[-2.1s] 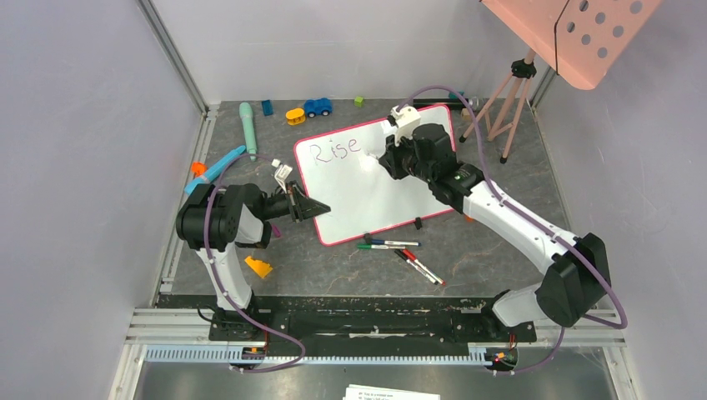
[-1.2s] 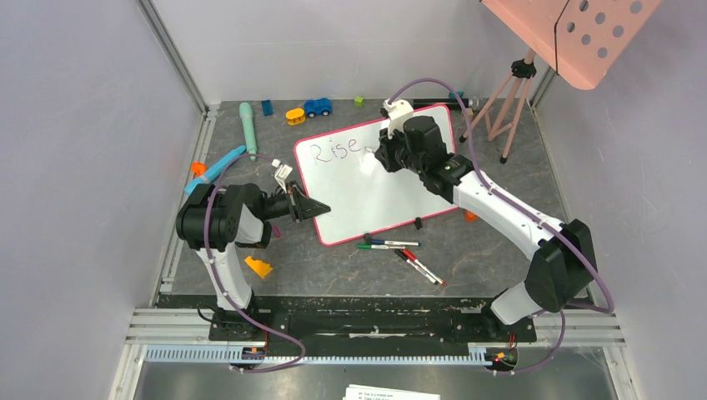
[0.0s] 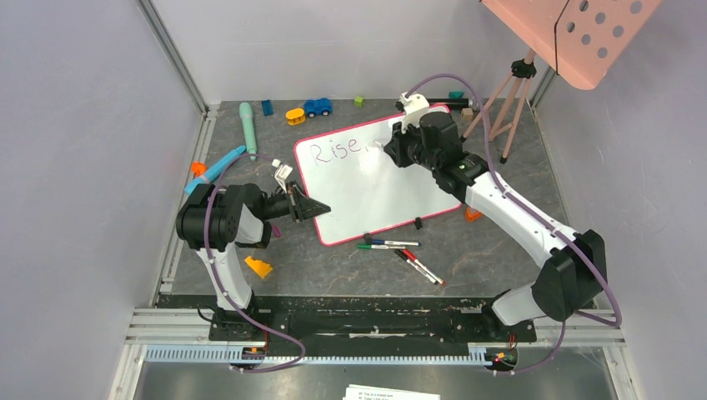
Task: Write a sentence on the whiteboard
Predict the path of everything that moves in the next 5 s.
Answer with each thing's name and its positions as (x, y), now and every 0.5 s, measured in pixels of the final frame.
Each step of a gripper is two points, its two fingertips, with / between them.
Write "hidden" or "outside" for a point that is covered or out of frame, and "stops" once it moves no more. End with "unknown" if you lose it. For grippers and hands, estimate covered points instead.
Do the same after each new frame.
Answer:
white marker pen: (386, 149) (386, 139) (383, 142) (384, 145) (384, 144) (387, 149) (388, 151) (387, 147) (386, 143) (389, 142) (395, 139)
robot's right gripper: (387, 146)/(388, 146) (387, 137)/(389, 137) (385, 140)/(386, 140) (386, 142)/(388, 142) (387, 141)/(388, 141) (390, 148)/(391, 147) (390, 150)/(392, 149) (388, 143)/(389, 143) (389, 141)/(390, 140) (390, 139)/(391, 139) (398, 137)/(399, 136)

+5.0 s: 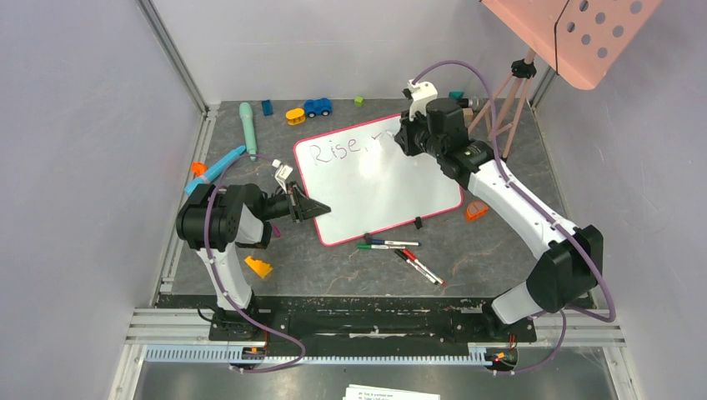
white marker pen: (395, 138) (395, 144) (396, 145) (397, 143) (398, 142) (395, 143) (395, 147) (399, 152) (405, 145) (408, 140) (406, 137)

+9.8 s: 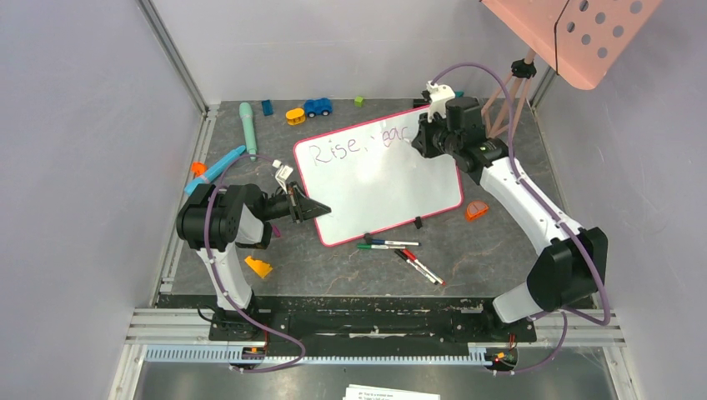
white marker pen: (413, 144) (418, 138) (418, 126) (417, 123) (416, 123) (421, 143) (420, 142) (418, 134) (419, 133) (424, 135) (427, 142)
robot's right gripper: (416, 142)/(417, 141) (420, 137)/(421, 136) (421, 120)/(423, 120) (420, 121)/(421, 120) (420, 121)/(421, 121) (423, 142)/(424, 142) (423, 140)/(424, 140) (421, 132)/(422, 132) (422, 130)/(424, 130) (427, 132)/(428, 132) (429, 141)/(431, 141)

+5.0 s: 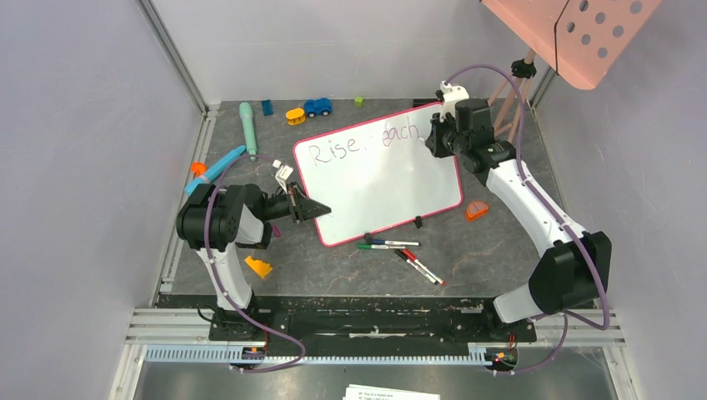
white marker pen: (426, 143) (428, 141) (398, 165) (369, 182) (350, 191) (349, 190) (349, 186) (348, 181) (347, 178) (349, 182) (352, 190)
robot's right gripper: (429, 141)/(431, 141) (430, 140)/(431, 140) (397, 163)/(399, 162) (357, 194)/(358, 193) (351, 188)/(352, 187) (351, 187)/(352, 187) (350, 184)/(351, 183) (348, 177)/(349, 176) (349, 176)/(350, 175) (351, 179)/(352, 178) (357, 193)/(358, 192)

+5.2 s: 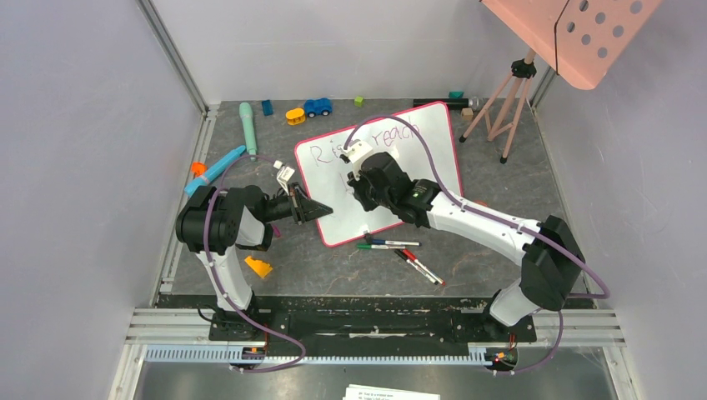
white marker pen: (353, 193) (353, 192) (351, 187) (351, 184) (354, 182) (359, 183) (362, 179) (364, 175) (362, 171) stops
robot's right gripper: (357, 193)/(358, 192) (356, 192)/(357, 191) (354, 185)/(355, 185) (355, 182)/(356, 182) (358, 180)/(359, 179) (365, 187)/(366, 186) (367, 186)/(368, 185) (367, 175)/(368, 174) stops

